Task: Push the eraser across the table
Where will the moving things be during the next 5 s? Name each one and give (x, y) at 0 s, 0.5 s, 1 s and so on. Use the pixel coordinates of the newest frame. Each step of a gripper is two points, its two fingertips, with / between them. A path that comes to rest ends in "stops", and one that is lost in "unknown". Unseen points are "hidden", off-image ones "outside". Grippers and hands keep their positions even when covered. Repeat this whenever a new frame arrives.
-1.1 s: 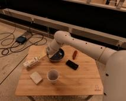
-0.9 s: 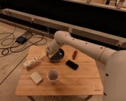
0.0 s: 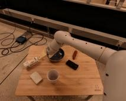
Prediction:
robot's right gripper: (49, 59)/(39, 62) (49, 59)/(39, 62) (49, 59)/(39, 62) (49, 59)/(39, 62) (49, 59)/(39, 62) (49, 59)/(39, 62) (57, 59)/(48, 61) (65, 58)/(56, 60) (71, 59)/(62, 61) (75, 60)/(65, 62) (75, 61)/(66, 63)

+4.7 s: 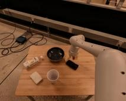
black rectangular eraser: (72, 65) (72, 65) (72, 65) (75, 67) (77, 68) (78, 68) (78, 68) (78, 68) (78, 68) (81, 70) (84, 72)
robot's right gripper: (75, 61)/(66, 63) (75, 60)/(66, 62) (76, 60)/(66, 62) (79, 62)/(69, 64) (86, 66)/(75, 67) (88, 68)/(77, 68) (85, 66)/(74, 67) (82, 64)/(71, 65) (82, 64)/(72, 65) (85, 66)/(75, 67) (88, 69)/(77, 69)

